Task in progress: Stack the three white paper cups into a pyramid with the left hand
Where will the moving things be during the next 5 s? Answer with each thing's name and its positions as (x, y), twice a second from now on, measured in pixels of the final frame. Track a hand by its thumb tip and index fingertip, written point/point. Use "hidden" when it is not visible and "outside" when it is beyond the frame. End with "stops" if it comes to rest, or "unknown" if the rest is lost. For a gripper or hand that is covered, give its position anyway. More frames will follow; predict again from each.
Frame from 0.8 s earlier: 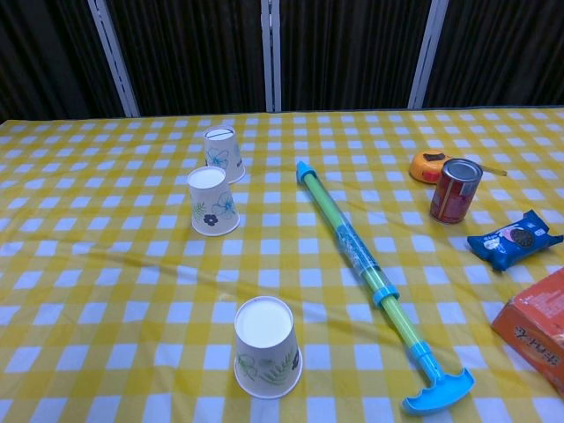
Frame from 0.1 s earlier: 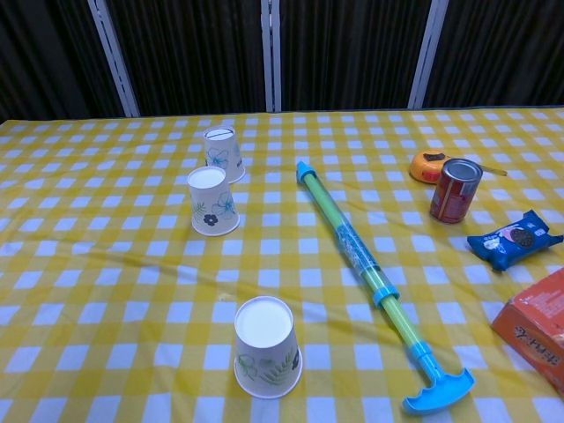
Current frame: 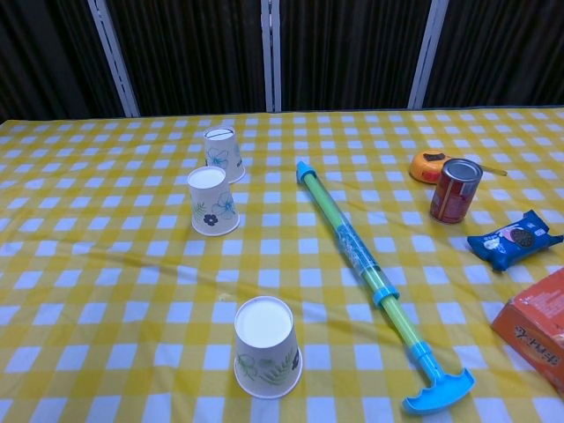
white paper cup with blue and black flowers: (212, 202) (212, 202) (212, 202) (212, 202) (211, 203) (197, 211) (184, 237) (178, 323) (187, 340) (193, 345) (194, 346)
left hand: outside outside (121, 172)/(158, 124) (176, 184)/(215, 143) (191, 194)/(219, 167) (170, 203)/(203, 174) (149, 230)/(190, 197) (135, 315)/(191, 279) (146, 332)/(201, 297) (139, 340)/(226, 260) (128, 253)/(196, 176)

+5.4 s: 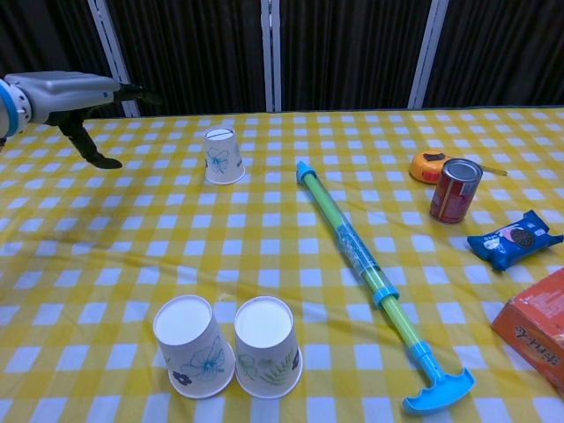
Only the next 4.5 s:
white paper cup with black-marked base: (224, 155) (224, 155) (224, 155) (223, 157) (227, 143) (202, 182) (214, 235) (224, 282) (224, 293) (230, 293)
left hand: (120, 165)/(159, 102) (172, 153)/(199, 110) (204, 146)/(227, 115) (211, 151)/(228, 127) (211, 137)/(231, 108) (172, 174)/(218, 148) (178, 226)/(236, 196) (188, 270)/(251, 241) (167, 258)/(237, 211) (126, 210)/(207, 118)

